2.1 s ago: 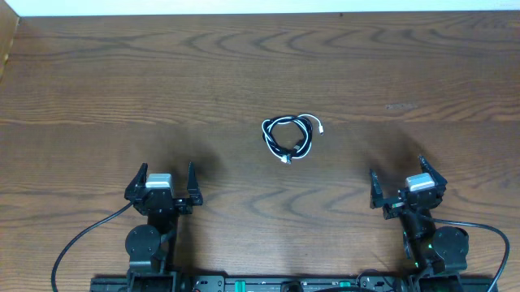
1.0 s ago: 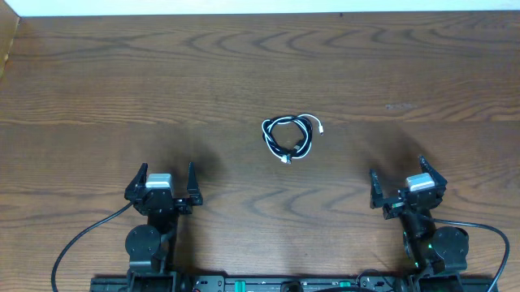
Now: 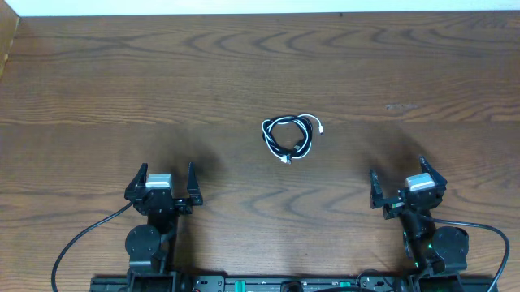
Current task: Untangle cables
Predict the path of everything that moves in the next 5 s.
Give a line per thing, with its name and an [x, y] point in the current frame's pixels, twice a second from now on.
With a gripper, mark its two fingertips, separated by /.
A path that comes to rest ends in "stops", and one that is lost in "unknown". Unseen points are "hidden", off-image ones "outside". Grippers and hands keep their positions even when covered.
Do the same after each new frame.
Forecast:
white cable: [290, 136] [290, 136] [290, 136] [290, 136] [290, 136] [290, 136] [290, 136] [291, 137] [293, 138] [304, 126] [314, 126]
black cable: [288, 137] [288, 137] [288, 137] [288, 137] [288, 137] [288, 137] [288, 137] [290, 139] [292, 141] [301, 131] [312, 131]
robot's left gripper: [148, 166]/[190, 165] [154, 167]/[196, 168] [163, 140]/[206, 147] [169, 116]/[211, 120] [209, 112]/[247, 119] [229, 109]/[254, 106] [251, 125]/[269, 121] [256, 130]/[264, 128] [269, 131]/[270, 131] [295, 112]/[296, 112] [304, 116]/[305, 116]
robot's right gripper: [371, 170]/[416, 158] [368, 171]/[413, 158] [365, 166]/[410, 148] [350, 140]/[388, 117] [346, 115]/[379, 103] [346, 121]/[369, 116] [350, 123]/[372, 121] [350, 127]/[372, 125] [347, 127]/[370, 125] [337, 126]/[358, 124] [327, 132]/[346, 134]

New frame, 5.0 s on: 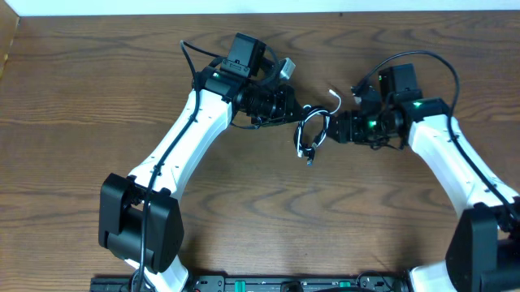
white cable: [314, 126] [310, 126] [302, 125] [301, 125] [302, 126] [306, 128] [313, 132] [326, 138] [324, 137] [328, 123] [330, 123]
black cable: [312, 131] [309, 131] [302, 127] [301, 127] [301, 127] [306, 129] [314, 133] [328, 139] [327, 140] [330, 127] [331, 125]
robot's left gripper: [304, 116]/[305, 116] [309, 118]/[310, 118] [283, 109]/[284, 108] [275, 122]/[290, 118] [278, 130]/[287, 127] [281, 130]/[282, 130] [293, 127]/[294, 126] [294, 123]/[295, 123] [272, 124]/[276, 123] [290, 121]/[304, 119] [290, 125]/[308, 123]
robot's right gripper: [327, 132]/[346, 134] [321, 127]/[327, 128] [347, 138]/[347, 138] [339, 140]/[348, 142] [338, 141]/[349, 144] [335, 141]/[348, 144] [321, 136]/[335, 139] [341, 143]/[341, 143] [330, 141]/[331, 141] [344, 114]/[345, 114] [346, 114]/[347, 114]

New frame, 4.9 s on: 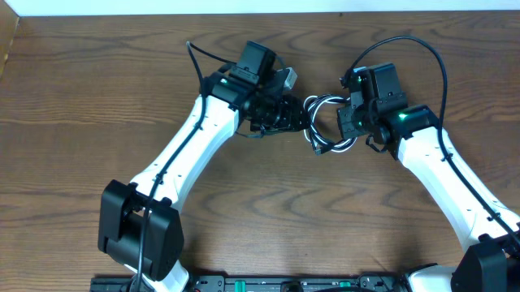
white cable: [330, 122] [331, 123] [333, 127] [333, 127] [344, 118] [331, 127] [320, 134] [321, 132] [321, 131] [323, 135] [321, 142]
black cable: [331, 125] [331, 126] [332, 129] [331, 131] [340, 125] [329, 132] [319, 138] [319, 136] [319, 135] [323, 137] [319, 144]
robot's left gripper: [292, 126]/[309, 124] [298, 116]/[310, 114] [302, 123]/[312, 120] [307, 128]/[317, 125] [313, 126]/[323, 123] [268, 118]/[269, 117] [283, 121]/[297, 120] [293, 116]/[307, 116] [297, 122]/[298, 122] [311, 122]/[313, 122] [321, 127]/[322, 127]
robot's right gripper: [346, 114]/[346, 114] [347, 116]/[347, 116] [343, 118]/[344, 118] [334, 116]/[334, 116] [346, 105]/[346, 105] [375, 105]/[375, 105] [370, 111]/[376, 113] [368, 114]/[376, 117] [367, 115]/[377, 118] [346, 108]/[357, 110] [326, 116]/[335, 119]

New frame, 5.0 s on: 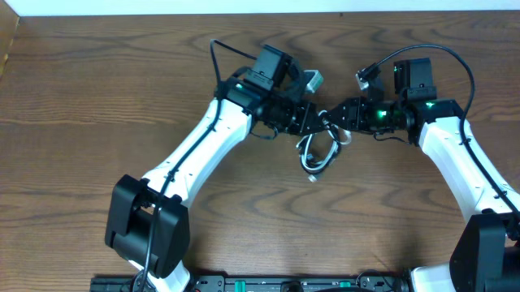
white cable: [321, 142] [311, 139] [303, 136] [308, 139] [327, 135] [327, 135] [319, 137] [306, 139] [292, 139] [281, 132] [280, 124]
black cable: [319, 144] [310, 142] [303, 139] [307, 140] [326, 136] [326, 137] [319, 136] [306, 134] [292, 133] [280, 128] [280, 122]
robot's left gripper: [321, 127]/[322, 127] [320, 121]/[320, 122] [320, 122]/[320, 122] [309, 119]/[310, 120] [293, 114]/[294, 114] [289, 114]/[290, 114] [284, 120]/[285, 120] [283, 121]/[284, 121] [280, 108]/[281, 108] [278, 105]/[279, 105] [280, 95]/[281, 95]
robot's right gripper: [326, 116]/[335, 119] [320, 115]/[328, 119] [306, 119]/[312, 123] [327, 129]/[327, 129] [368, 143]/[368, 143] [372, 148]/[373, 148] [374, 154]/[375, 154] [387, 152]/[400, 156] [383, 136]/[410, 149] [359, 107]/[379, 112] [295, 104]/[310, 111]

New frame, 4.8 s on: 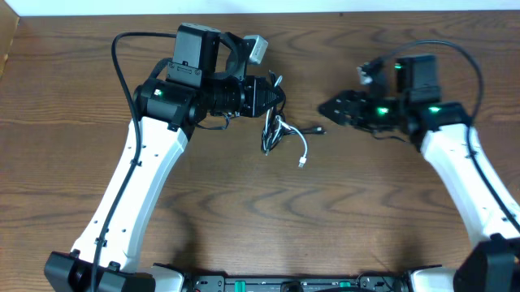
white cable: [279, 125] [281, 123] [283, 122] [296, 115] [312, 112] [320, 130] [317, 103] [301, 122] stops
black cable: [279, 122] [280, 122] [281, 123] [305, 125] [317, 112] [319, 118] [314, 108] [286, 146] [288, 147] stops
robot's left gripper: [280, 97]/[281, 97] [279, 95]/[281, 95] [279, 95]/[280, 95] [244, 82]/[245, 82] [216, 105]/[217, 104] [231, 115]/[232, 115] [226, 101]/[250, 105] [247, 93]/[267, 99] [296, 91]/[315, 94] [299, 114]/[319, 114] [296, 118]/[312, 118]
robot's right gripper: [325, 109]/[343, 115] [263, 112]/[277, 120] [261, 121]/[262, 122] [326, 135]/[326, 135] [361, 108]/[361, 108] [348, 110]/[348, 110] [322, 79]/[322, 79] [324, 110]/[348, 116] [379, 112]/[406, 128] [387, 118]/[414, 133] [387, 120]/[414, 134]

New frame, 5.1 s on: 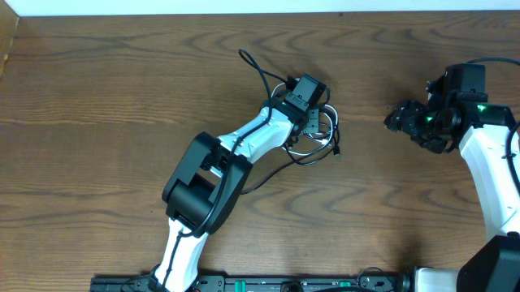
white cable: [305, 122] [305, 122] [305, 127] [305, 132] [305, 136] [302, 136] [309, 127] [323, 129] [328, 138] [330, 142] [325, 136]
black cable: [292, 148] [294, 148] [290, 151] [287, 154] [283, 157] [283, 157] [288, 146] [296, 144] [302, 153] [306, 158] [302, 155]
robot's left gripper: [296, 119]/[311, 119] [300, 121]/[312, 121] [301, 129]/[303, 129] [303, 120]/[305, 120] [303, 128]/[304, 128] [304, 131]/[306, 131] [270, 123]/[271, 123] [260, 121]/[261, 121] [259, 121]/[261, 121] [291, 119]/[312, 118] [310, 142]/[327, 139]
robot's right gripper: [386, 120]/[414, 135] [386, 122]/[413, 136] [373, 113]/[397, 120] [339, 120]/[357, 114] [321, 130]/[336, 120] [322, 130]/[323, 130] [336, 116]/[336, 116] [380, 131]/[380, 131] [400, 143]/[400, 143] [367, 137]/[367, 137] [357, 128]/[357, 128]

